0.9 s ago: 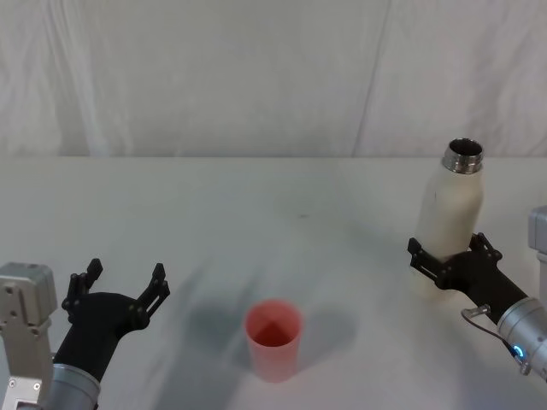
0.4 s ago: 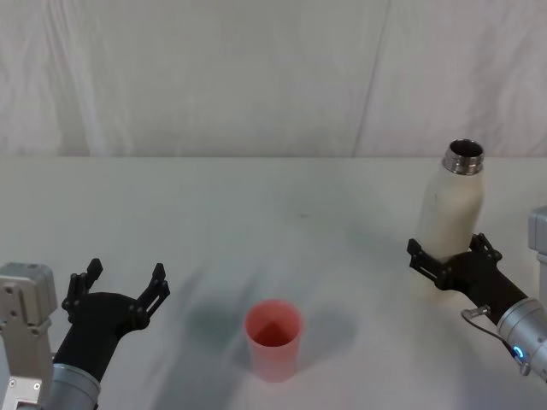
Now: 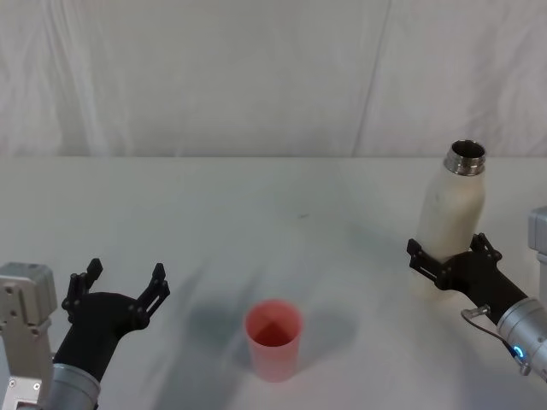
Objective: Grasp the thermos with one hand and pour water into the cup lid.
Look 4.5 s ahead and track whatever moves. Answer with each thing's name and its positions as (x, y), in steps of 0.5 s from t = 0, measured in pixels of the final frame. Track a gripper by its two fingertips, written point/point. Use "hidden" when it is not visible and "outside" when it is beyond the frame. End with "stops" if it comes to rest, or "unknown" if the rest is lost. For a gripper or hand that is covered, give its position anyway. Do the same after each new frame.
robot's right gripper: (404, 239)/(449, 227) (402, 240)/(447, 228) (405, 243)/(449, 231) (417, 248)/(462, 235) (425, 254)/(470, 239) (441, 260)/(489, 244) (437, 269)/(487, 251) (426, 274)/(476, 255) stops

